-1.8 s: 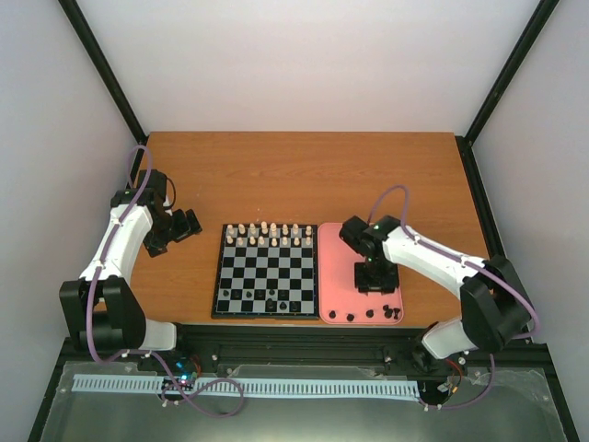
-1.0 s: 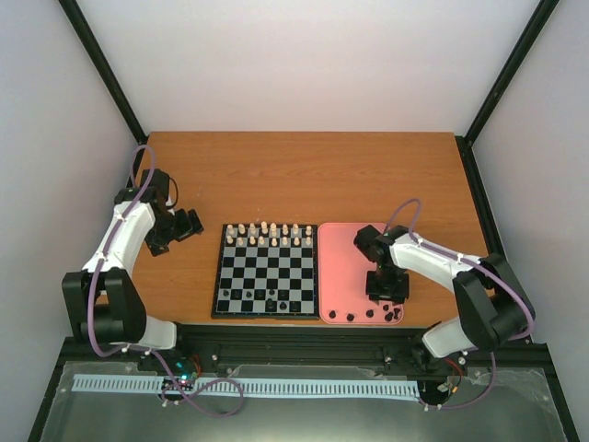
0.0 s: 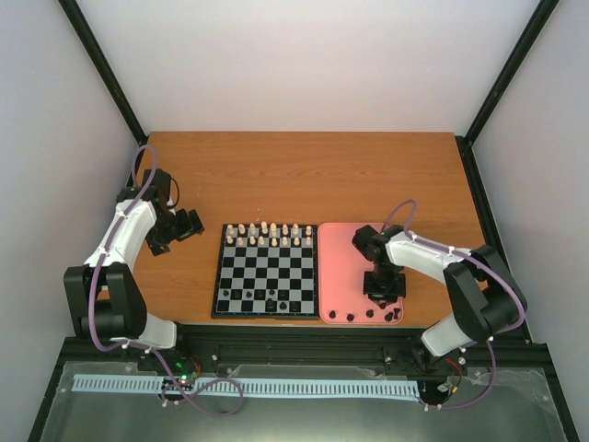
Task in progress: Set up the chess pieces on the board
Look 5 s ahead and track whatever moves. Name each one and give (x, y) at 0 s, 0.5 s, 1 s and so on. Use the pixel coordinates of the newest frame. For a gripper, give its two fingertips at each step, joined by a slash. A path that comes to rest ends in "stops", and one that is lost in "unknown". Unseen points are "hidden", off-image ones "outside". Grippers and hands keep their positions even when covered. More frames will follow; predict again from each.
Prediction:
black pawn: (383, 305) (379, 303) (379, 303) (379, 303) (376, 300) (360, 281) (322, 284) (296, 290) stops
robot's right gripper: (379, 303)/(386, 304) (373, 297)/(381, 298) (375, 303)/(385, 305) (375, 304)/(382, 304) (376, 299)/(379, 299) (360, 281)/(362, 281) (308, 285)/(310, 284) (294, 291)/(296, 290) (292, 294)/(294, 293) (289, 295)/(297, 293) (291, 284)/(304, 281)

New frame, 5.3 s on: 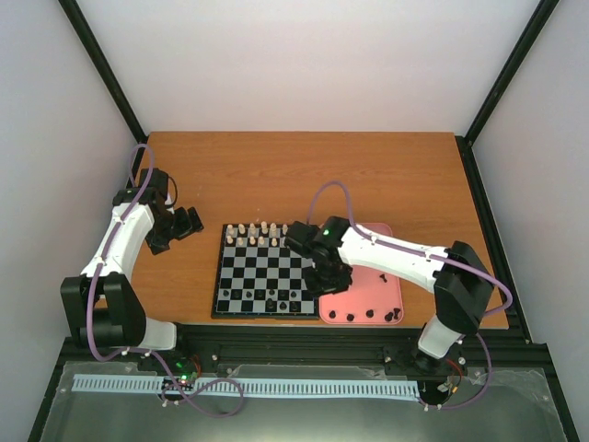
black rook: (332, 314) (332, 314) (332, 314) (327, 306) (317, 293) (311, 294) (307, 298) (307, 302) stops
robot's right gripper: (316, 296)/(331, 292) (327, 312)/(342, 309) (328, 313)/(336, 311) (330, 313)/(334, 313) (315, 293)/(319, 292) (311, 292)/(314, 291) (305, 300)/(308, 299) (305, 304)/(309, 303) stops

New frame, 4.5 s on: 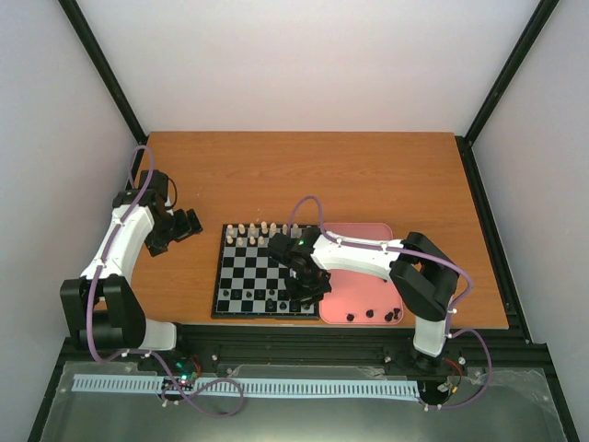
black knight: (350, 317) (350, 317) (350, 317) (350, 317) (350, 317) (350, 318) (337, 307) (283, 285) (254, 291) (232, 307) (233, 306)
robot's left gripper: (168, 248)/(199, 232) (168, 248)/(199, 232) (168, 248)/(199, 232) (168, 248)/(200, 232) (168, 248)/(199, 232) (168, 248)/(200, 232) (168, 248)/(199, 232) (164, 250)/(196, 234) (156, 258)/(189, 241) (146, 273)/(178, 253) (145, 274)/(177, 253)
robot's right gripper: (303, 306)/(308, 304) (303, 305)/(313, 302) (325, 302)/(343, 299) (345, 315)/(363, 312) (344, 317)/(356, 315) (348, 318)/(353, 317) (340, 303)/(343, 302) (285, 273)/(287, 273) (237, 296)/(240, 295) (231, 308)/(234, 307) (232, 304)/(235, 303)

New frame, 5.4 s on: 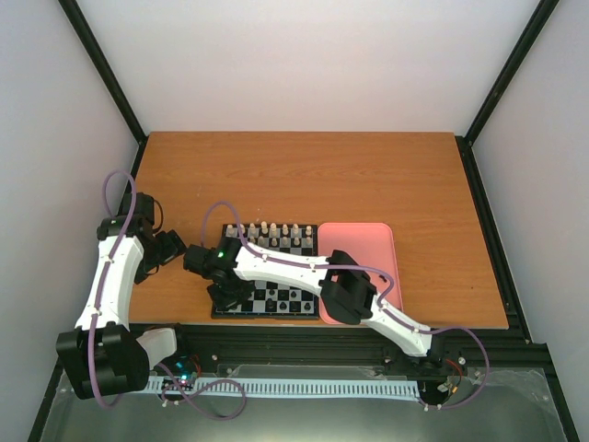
black bishop: hidden hidden hidden (370, 313) (370, 313) (370, 313) (369, 311) (313, 304) (250, 298) (246, 302) (247, 305)
robot's right gripper: (231, 306)/(234, 305) (232, 308)/(236, 305) (226, 305)/(238, 299) (301, 288)/(318, 284) (364, 310)/(381, 311) (363, 312)/(376, 312) (369, 311)/(372, 311) (313, 281)/(315, 280) (246, 297)/(249, 295) (243, 303)/(246, 302) (243, 306)/(246, 304)

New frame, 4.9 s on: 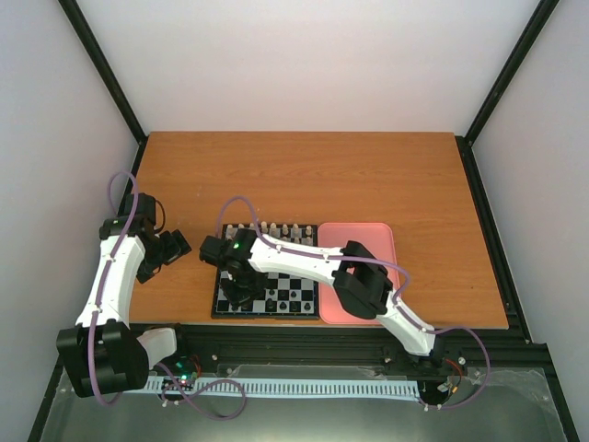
black queen: hidden hidden hidden hidden (388, 317) (388, 317) (387, 315) (373, 307) (300, 279) (255, 289) (256, 294)
robot's right gripper: (243, 305)/(245, 304) (245, 307)/(248, 306) (243, 306)/(250, 302) (299, 285)/(318, 280) (376, 300)/(396, 303) (380, 310)/(395, 313) (383, 313)/(389, 315) (380, 304)/(383, 305) (291, 279)/(294, 278) (252, 289)/(255, 288) (253, 298)/(256, 297)

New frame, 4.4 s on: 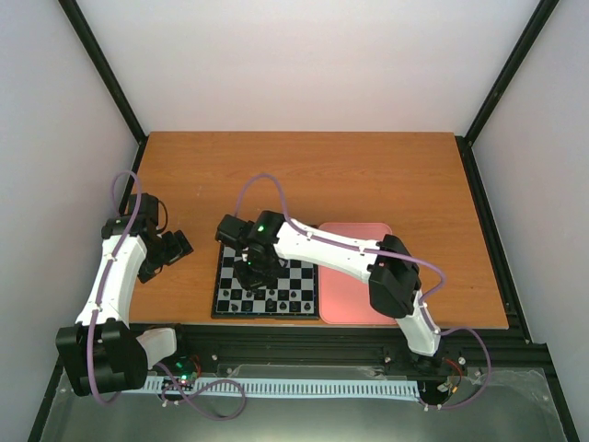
black queen: (255, 288) (256, 293) (257, 298) (258, 303) stops
black rook: hidden hidden hidden hidden hidden (397, 313) (397, 313) (397, 313) (392, 310) (383, 306) (375, 310)
robot's right gripper: (252, 288)/(255, 287) (253, 297)/(256, 296) (256, 302)/(259, 301) (256, 304)/(258, 303) (254, 306)/(263, 302) (250, 287)/(266, 280) (371, 294)/(390, 297) (383, 308)/(401, 313) (384, 310)/(397, 314) (371, 297)/(379, 300) (374, 290)/(384, 292)

